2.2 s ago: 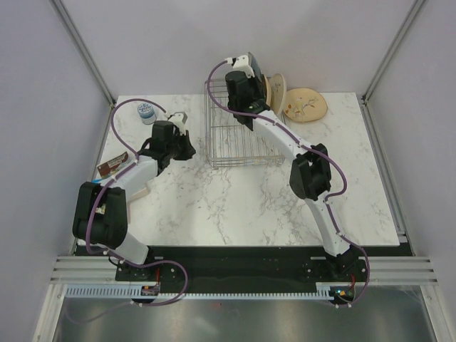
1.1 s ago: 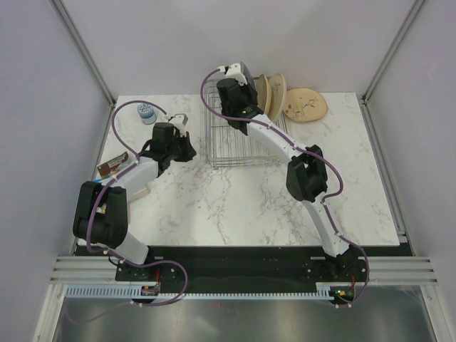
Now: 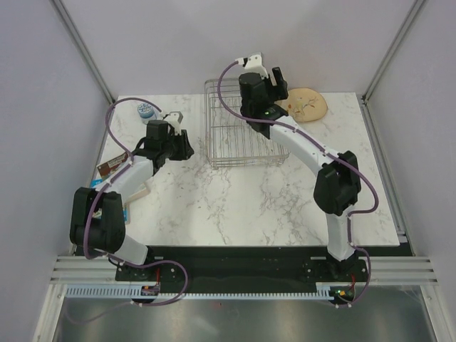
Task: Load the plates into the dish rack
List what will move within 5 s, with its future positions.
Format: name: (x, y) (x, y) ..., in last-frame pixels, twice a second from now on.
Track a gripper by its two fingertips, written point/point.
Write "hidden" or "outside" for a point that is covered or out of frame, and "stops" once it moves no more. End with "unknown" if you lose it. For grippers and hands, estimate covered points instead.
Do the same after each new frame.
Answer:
cream plate with bird pattern: (305, 105) (305, 105) (305, 105) (305, 105) (304, 104) (307, 116) (308, 148) (299, 195) (258, 216) (242, 210) (239, 206)
robot's left gripper: (187, 151)/(193, 151) (175, 143)/(192, 145) (172, 158)/(189, 161) (172, 162)/(188, 165) (173, 168)/(189, 170) (173, 168)/(189, 170) (174, 164)/(191, 165) (178, 169)/(194, 168) (203, 209)/(213, 202) (220, 213)/(229, 206) (224, 211)/(224, 211)
robot's right gripper: (264, 87)/(285, 83) (335, 87)/(360, 80) (343, 115)/(355, 99) (324, 130)/(325, 115) (315, 120)/(314, 110) (314, 119)/(314, 119) (337, 166)/(337, 166) (311, 210)/(311, 210) (278, 221)/(278, 221) (259, 209)/(259, 209) (260, 213)/(260, 213)

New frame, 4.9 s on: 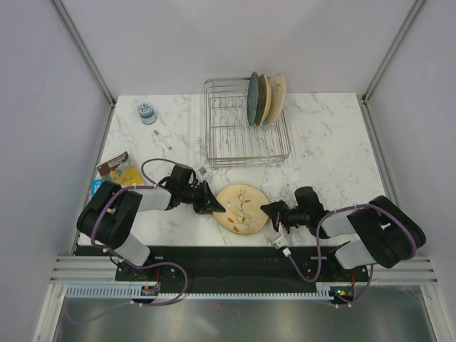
cream plate with bird pattern: (242, 209) (233, 197) (224, 171) (221, 160) (221, 151) (219, 146) (217, 137) (224, 123) (238, 104) (227, 90) hidden
robot's left gripper: (225, 211)/(225, 211) (214, 201)/(214, 201) (204, 177)/(204, 177) (201, 165)/(201, 165) (202, 153)/(202, 153) (202, 149)/(202, 149) (198, 141)/(201, 140) (190, 138)/(195, 138) (183, 148)/(190, 149) (184, 160)/(191, 160) (184, 163)/(191, 163)
robot's right gripper: (260, 210)/(260, 210) (264, 199)/(259, 192) (287, 106)/(299, 86) (258, 128)/(262, 130) (243, 135)/(244, 138) (239, 137)/(240, 138) (237, 126)/(237, 126) (243, 110)/(243, 110) (256, 97)/(256, 97) (243, 87)/(243, 87) (250, 85)/(250, 85)

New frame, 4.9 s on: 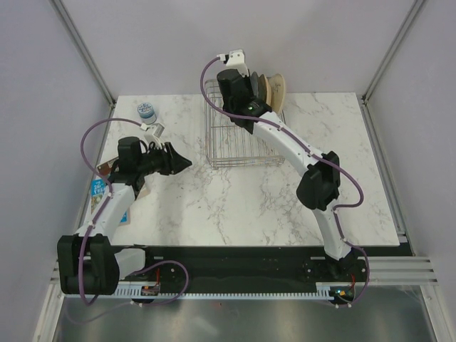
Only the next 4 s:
cream plate with bird pattern: hidden (245, 90) (247, 85) (246, 87) (245, 96) (246, 100) hidden (247, 100) (247, 100)
robot's left gripper: (184, 162)/(191, 162) (183, 165)/(190, 165) (183, 166)/(190, 167) (183, 169)/(190, 170) (182, 169)/(190, 170) (182, 169)/(190, 170) (181, 165)/(189, 166) (168, 147)/(187, 150) (164, 121)/(184, 124)
robot's right gripper: (249, 84)/(249, 84) (249, 87)/(249, 87) (252, 82)/(252, 82) (252, 86)/(252, 86) (250, 95)/(250, 95) (247, 95)/(257, 94) (250, 81)/(266, 80) (272, 76)/(297, 69) (311, 132)/(335, 127)

